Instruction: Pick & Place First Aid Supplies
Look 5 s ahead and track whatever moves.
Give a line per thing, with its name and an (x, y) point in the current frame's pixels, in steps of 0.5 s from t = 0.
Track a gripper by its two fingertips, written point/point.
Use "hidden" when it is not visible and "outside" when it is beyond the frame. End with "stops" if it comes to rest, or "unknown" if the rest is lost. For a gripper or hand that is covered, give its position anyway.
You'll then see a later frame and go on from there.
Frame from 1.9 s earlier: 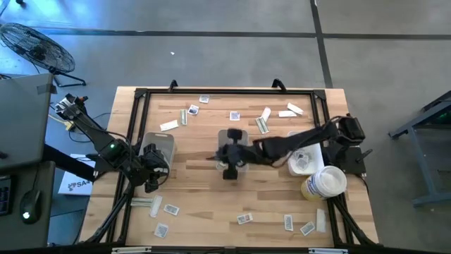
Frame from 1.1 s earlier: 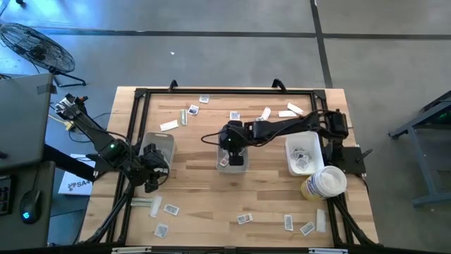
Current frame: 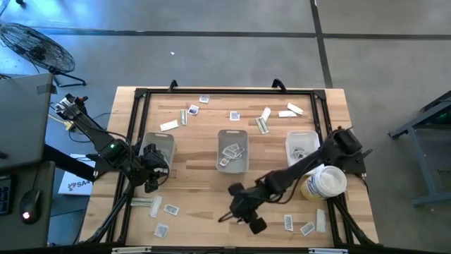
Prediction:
gray plastic bin: (233, 150) (233, 150) (233, 150) (233, 150) (233, 150) (233, 150) (233, 150) (233, 150) (235, 137) stops
robot's right gripper: (237, 222)/(234, 216) (238, 229)/(234, 224) (238, 224)/(233, 219) (242, 223)/(237, 219) (240, 212)/(235, 207) (237, 205)/(232, 200) (239, 220)/(234, 216) (232, 206)/(228, 201) (229, 194)/(225, 188) (227, 196)/(222, 191) (229, 197)/(224, 193)

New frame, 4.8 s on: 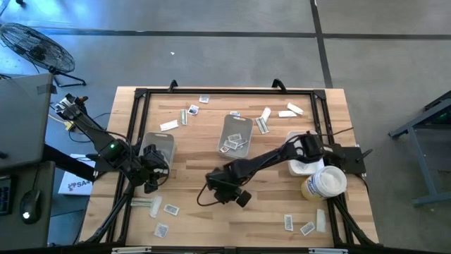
small white printed packet: hidden hidden (235, 195) (230, 180) (223, 145) hidden hidden hidden hidden (229, 147) (229, 147)
gray plastic bin: (235, 136) (235, 136) (235, 136) (235, 136) (235, 136) (234, 138) (233, 143) (232, 147) stops
robot's right gripper: (229, 197)/(224, 193) (228, 194)/(225, 192) (227, 191)/(227, 190) (220, 180)/(220, 180) (222, 126)/(222, 126) (226, 150)/(226, 150) (223, 164)/(223, 164) (228, 154)/(228, 152) (232, 153)/(231, 146) (248, 199)/(249, 191) (270, 228)/(270, 220)

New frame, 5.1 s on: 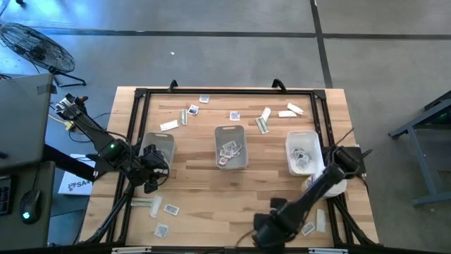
robot's right gripper: (275, 232)/(276, 224) (288, 236)/(288, 229) (289, 231)/(290, 225) (290, 231)/(290, 228) (283, 224)/(283, 224) (261, 209)/(261, 209) (229, 165)/(229, 165) (229, 146)/(229, 146) (230, 142)/(231, 140) (239, 161)/(240, 158) (259, 209)/(260, 204)

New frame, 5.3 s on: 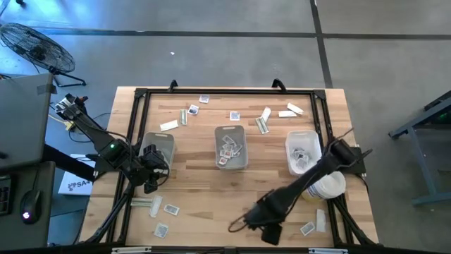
small white printed packet: (307, 229) (307, 229) (307, 229) (307, 229) (305, 229) (304, 228) (302, 226) (300, 223) (301, 223) (297, 222) (296, 226)
robot's right gripper: (278, 230)/(280, 222) (310, 233)/(311, 225) (317, 226)/(316, 219) (312, 230)/(312, 224) (314, 239)/(315, 232) (310, 239)/(311, 232) (306, 232)/(308, 225) (303, 225)/(305, 219) (307, 227)/(308, 221) (299, 226)/(301, 221) (296, 223)/(298, 220)

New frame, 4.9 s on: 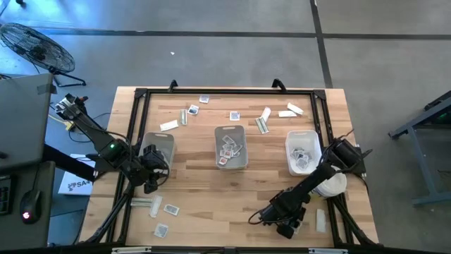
small white printed packet: (296, 226) (294, 226) hidden hidden hidden hidden (227, 150) stops
robot's right gripper: (296, 224)/(298, 220) (297, 221)/(297, 221) (264, 201)/(264, 201) (223, 144)/(223, 144) (232, 144)/(232, 143) (231, 148)/(232, 141) (244, 160)/(245, 153) (254, 210)/(255, 203) (286, 238)/(288, 231) (308, 242)/(309, 231) (311, 244)/(310, 230)

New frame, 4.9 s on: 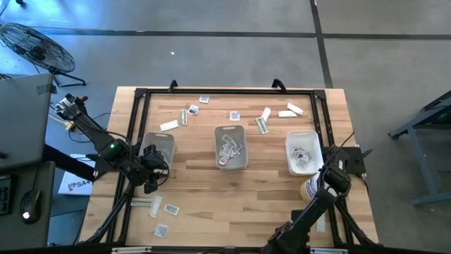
long white wrapped bandage: (321, 220) (321, 220) (321, 222) (320, 222) hidden hidden hidden hidden (233, 210) (234, 210) (234, 203)
robot's right gripper: (311, 244)/(311, 230) (317, 240)/(316, 226) (322, 234)/(319, 221) (322, 232)/(320, 222) (309, 233)/(309, 227) (270, 226)/(270, 223) (238, 219)/(238, 216) (233, 228)/(233, 223) (237, 227)/(236, 222) (235, 220)/(234, 216) (235, 207)/(235, 207)

